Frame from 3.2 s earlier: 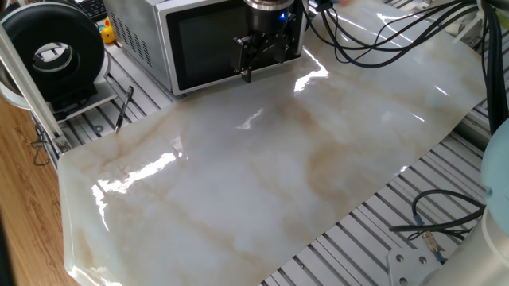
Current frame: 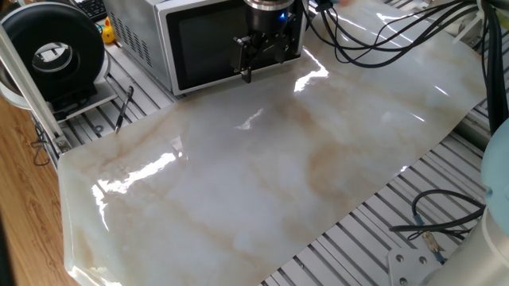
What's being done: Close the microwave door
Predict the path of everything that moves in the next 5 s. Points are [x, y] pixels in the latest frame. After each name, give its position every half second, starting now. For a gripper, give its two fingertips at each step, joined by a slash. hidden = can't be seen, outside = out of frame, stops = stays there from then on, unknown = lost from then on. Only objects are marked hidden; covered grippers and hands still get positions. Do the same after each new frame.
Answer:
black two-finger gripper: [247, 81]/[281, 62] [247, 81]/[281, 62] [247, 81]/[281, 62] [248, 80]/[276, 63] [251, 76]/[266, 67] [254, 72]/[258, 70] [253, 70]/[257, 67] [244, 60]/[248, 57] [238, 56]/[242, 53] [240, 57]/[244, 55] [244, 54]/[248, 51]

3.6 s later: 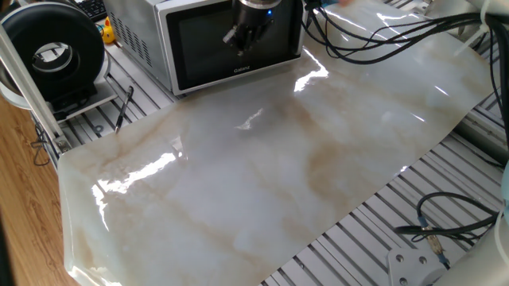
black two-finger gripper: [239, 56]/[243, 53] [237, 56]/[241, 53] [241, 58]/[245, 55] [245, 52]/[249, 50] [250, 45]/[254, 43] [255, 41]/[259, 38] [262, 36]/[266, 34] [266, 31]/[270, 29] [266, 25]/[270, 23] [266, 19]/[270, 17] [270, 16]/[274, 14]

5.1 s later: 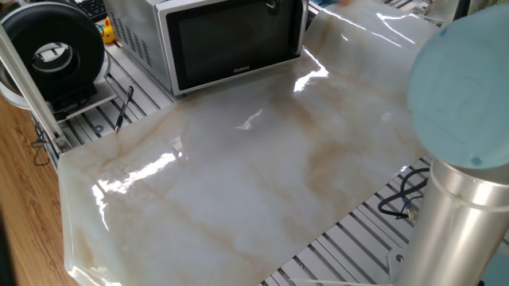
black two-finger gripper: [271, 15]/[275, 13] [275, 10]/[279, 8] [276, 8]/[280, 7] [277, 6]/[281, 5] outside outside outside outside outside outside outside

